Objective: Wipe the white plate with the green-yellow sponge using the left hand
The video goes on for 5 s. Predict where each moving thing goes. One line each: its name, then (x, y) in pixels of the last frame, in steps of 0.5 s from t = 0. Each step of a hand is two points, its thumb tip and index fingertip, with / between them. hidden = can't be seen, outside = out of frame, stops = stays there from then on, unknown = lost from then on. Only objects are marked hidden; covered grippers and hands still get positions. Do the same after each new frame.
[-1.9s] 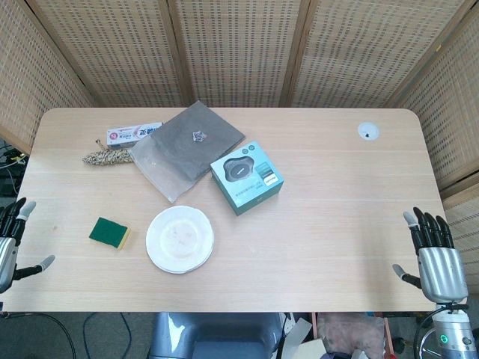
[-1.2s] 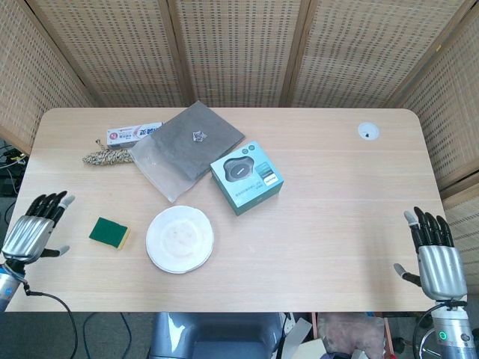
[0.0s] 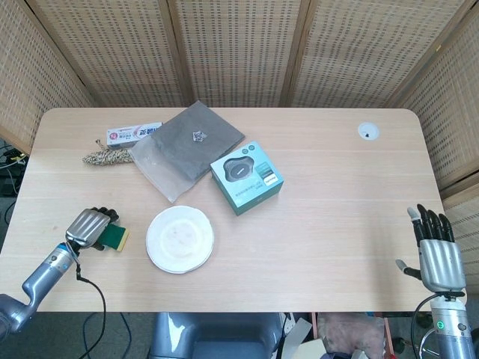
green-yellow sponge: (109, 236) (121, 222) (173, 236) (187, 249) (190, 249) (192, 247) (198, 250) (200, 250) (193, 249) stops
left robot hand: (106, 248)/(118, 221) (121, 235)/(127, 209) (168, 248)/(178, 220) (183, 260)/(193, 234) (187, 260)/(198, 235) (189, 257)/(198, 233) (195, 261)/(205, 236) (197, 262)/(207, 236) (190, 260)/(200, 234) stops

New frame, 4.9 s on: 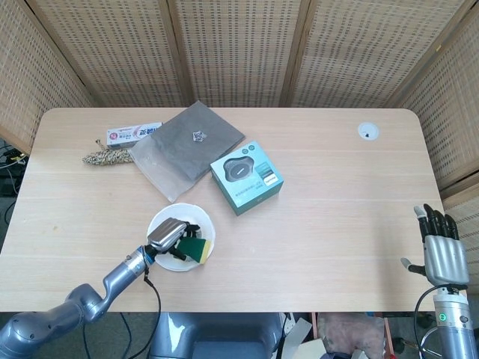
green-yellow sponge: (193, 248) (185, 249) (182, 249) (186, 244) (187, 242) (184, 241) (185, 241) (177, 236) (175, 234) (182, 238) (184, 239)
left robot hand: (189, 259)/(200, 234) (181, 260)/(191, 235) (178, 260)/(188, 234) (182, 255)/(193, 229) (183, 252)/(196, 227) (179, 251)/(194, 227) (181, 251)/(196, 228) (170, 244)/(190, 224) (166, 242)/(190, 226) (171, 247)/(198, 235) (173, 248)/(200, 239)

